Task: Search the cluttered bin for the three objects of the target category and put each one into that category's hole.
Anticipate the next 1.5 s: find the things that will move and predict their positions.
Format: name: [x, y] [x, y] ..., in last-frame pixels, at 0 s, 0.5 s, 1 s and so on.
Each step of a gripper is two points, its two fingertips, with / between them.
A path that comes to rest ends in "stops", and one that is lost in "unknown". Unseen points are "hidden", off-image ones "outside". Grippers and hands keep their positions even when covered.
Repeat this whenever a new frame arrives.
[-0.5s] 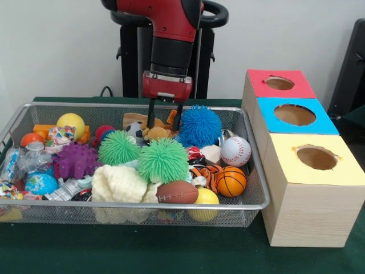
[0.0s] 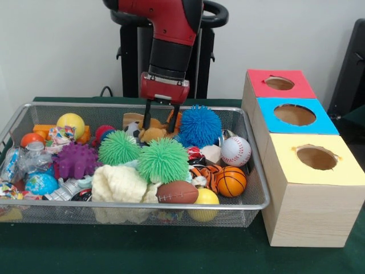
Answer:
small tan teddy bear: [153, 131] [150, 134] [146, 135] [148, 96]
gripper: [164, 132]/[146, 129] [159, 137]/[141, 133] [145, 135]/[145, 135] [147, 99]/[147, 99]

